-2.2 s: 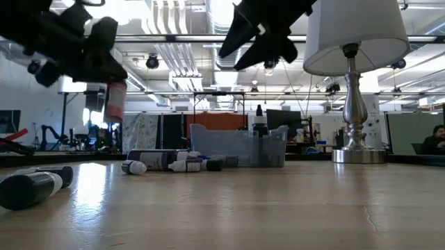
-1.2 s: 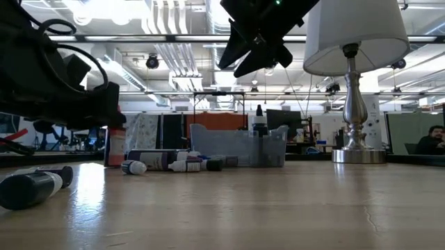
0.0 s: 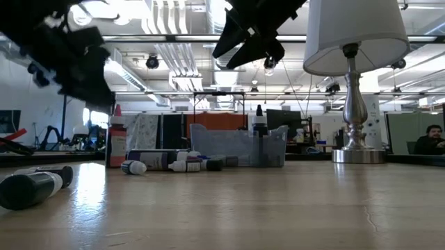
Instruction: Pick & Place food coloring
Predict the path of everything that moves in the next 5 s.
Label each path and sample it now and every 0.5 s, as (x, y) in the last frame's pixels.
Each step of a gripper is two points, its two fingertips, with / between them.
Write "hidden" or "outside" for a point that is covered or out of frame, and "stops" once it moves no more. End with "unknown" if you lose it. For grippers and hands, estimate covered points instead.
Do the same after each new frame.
large red food coloring bottle: (117, 138) (117, 138) (117, 138) (118, 138) (118, 138) (119, 138) (119, 138) (119, 138) (127, 133) (190, 109) (218, 117)
robot's left gripper: (107, 102)/(116, 101) (106, 101)/(114, 96) (120, 103)/(117, 100) (134, 96)/(122, 97) (126, 112)/(113, 113) (127, 117)/(115, 119) (130, 114)/(119, 116) (126, 122)/(114, 123) (126, 120)/(120, 121) (189, 75)/(187, 74) (229, 105)/(230, 105)
robot's right gripper: (215, 58)/(227, 67) (229, 73)/(242, 82) (229, 70)/(241, 81) (233, 74)/(243, 81) (236, 80)/(246, 86) (237, 82)/(248, 88) (237, 82)/(248, 88) (239, 84)/(249, 90) (240, 87)/(250, 92) (265, 59)/(276, 64) (290, 60)/(299, 64)

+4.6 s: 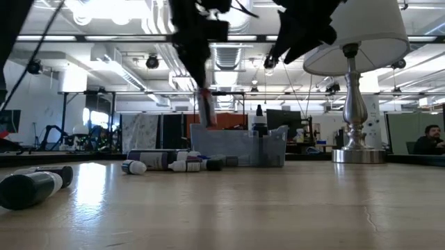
large red food coloring bottle: (205, 103) (222, 120) (238, 137) (244, 137) stops
large purple food coloring bottle: (163, 160) (163, 160) (163, 160) (163, 160) (163, 160) (163, 160) (158, 160) (152, 161) stops
large blue food coloring bottle: (175, 159) (175, 159) (175, 159) (175, 159) (175, 159) (175, 159) (174, 159) (172, 160) (180, 160) (189, 160) (189, 160)
small black bottle with white cap: (133, 167) (133, 167) (133, 167) (133, 167) (133, 167) (133, 167) (130, 168) (127, 168) stops
small teal bottle with white cap: (185, 166) (185, 166) (185, 166) (185, 166) (185, 166) (185, 166) (186, 168) (188, 171) (178, 178) (167, 185) (163, 187)
small dark green bottle with white cap: (209, 165) (209, 165) (209, 165) (209, 165) (209, 165) (209, 165) (218, 166) (230, 167) (254, 168) (274, 169) (271, 169)
robot's left gripper: (202, 85)/(201, 85) (232, 110)/(232, 111) (237, 118)/(237, 118) (237, 108)/(237, 110) (197, 73)/(196, 71) (173, 123)/(169, 125) (171, 153)/(165, 157) (160, 156)/(153, 159) (172, 146)/(169, 147) (160, 137)/(156, 139) (136, 80)/(137, 76)
robot's right gripper: (274, 59)/(284, 63) (295, 63)/(304, 67) (309, 73)/(319, 77) (305, 69)/(314, 75) (305, 70)/(314, 75) (305, 75)/(313, 81) (292, 82)/(301, 88) (287, 79)/(296, 86) (270, 78)/(276, 96) (289, 139)/(276, 140) (276, 181)/(256, 169)

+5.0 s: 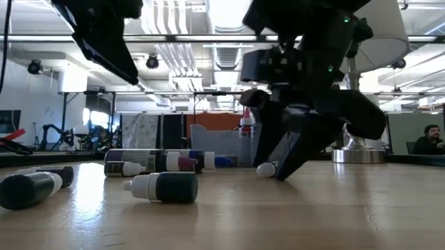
small teal bottle with white cap: (163, 187) (164, 187) (164, 187) (164, 187) (164, 187) (164, 187) (175, 185) (192, 183) (209, 123) (221, 140) (234, 156)
robot's left gripper: (136, 80)/(137, 76) (115, 78)/(116, 73) (102, 79)/(104, 75) (104, 76)/(107, 72) (99, 84)/(101, 80) (67, 79)/(60, 73) (42, 74)/(28, 66) (38, 71)/(25, 64) (43, 72)/(33, 64) (55, 68)/(51, 60) outside
robot's right gripper: (276, 181)/(256, 169) (273, 183)/(262, 179) (225, 70)/(226, 73) (228, 73)/(231, 77) (252, 64)/(244, 75) (156, 92)/(164, 107) (109, 176)/(133, 172) (163, 203)/(172, 195) (192, 125)/(193, 125) (220, 98)/(225, 102) (219, 52)/(220, 66)

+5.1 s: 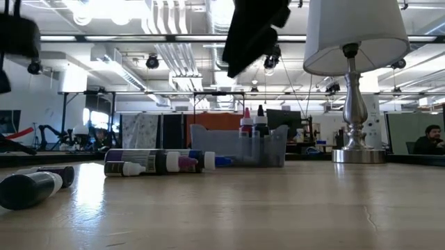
small purple bottle with white cap: (43, 178) (43, 178) (43, 178) (47, 177) (68, 175) (162, 83) (209, 87) hidden hidden hidden hidden
robot's left gripper: outside outside (22, 159)/outside (38, 176)/(12, 183) (62, 183)/(54, 187) (158, 80)/(157, 80) (206, 102)/(209, 101) (130, 90)/(127, 89) outside outside outside
robot's right gripper: (225, 62)/(229, 75) (150, 48)/(169, 75) (140, 78)/(161, 92) (154, 92)/(175, 102) (175, 78)/(194, 88) (266, 17)/(279, 24) (287, 13)/(298, 18) (271, 43)/(280, 47) (229, 50)/(238, 56) (230, 55)/(239, 60) (237, 70)/(245, 74)

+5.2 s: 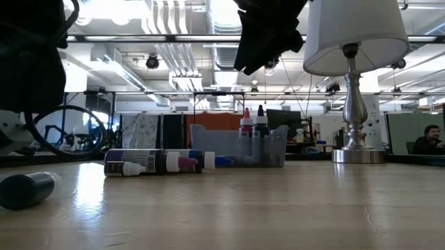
small dark bottle with white cap: hidden (31, 167) (15, 167) hidden hidden hidden hidden (158, 66) (211, 107) hidden hidden
robot's left gripper: outside (49, 141)/(35, 149) (38, 152)/(42, 150) (31, 154)/(21, 153) outside outside outside (164, 65)/(166, 62) (218, 103)/(220, 100) (173, 68)/(170, 58) (29, 98)/outside
robot's right gripper: (237, 69)/(245, 73) (238, 71)/(246, 76) (239, 73)/(247, 78) (246, 84)/(253, 88) (250, 92)/(258, 96) (250, 95)/(258, 98) (252, 97)/(260, 100) (255, 30)/(263, 36) (265, 35)/(273, 40) (270, 52)/(273, 59) (226, 56)/(229, 66)

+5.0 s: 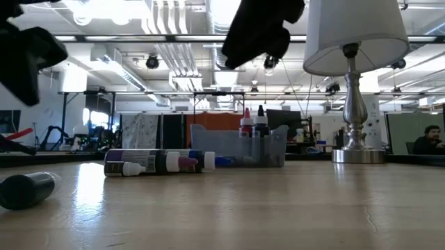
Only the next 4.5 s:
robot's left gripper: (29, 98)/outside outside outside (13, 191)/(5, 193) (35, 99)/(33, 99) outside outside outside outside (188, 93)/(188, 93)
robot's right gripper: (226, 56)/(229, 66) (284, 59)/(283, 68) (298, 63)/(296, 69) (315, 72)/(316, 76) (329, 50)/(330, 56) (335, 66)/(338, 72) (334, 63)/(337, 70) (335, 65)/(339, 72) (336, 66)/(342, 73) (341, 54)/(349, 63)

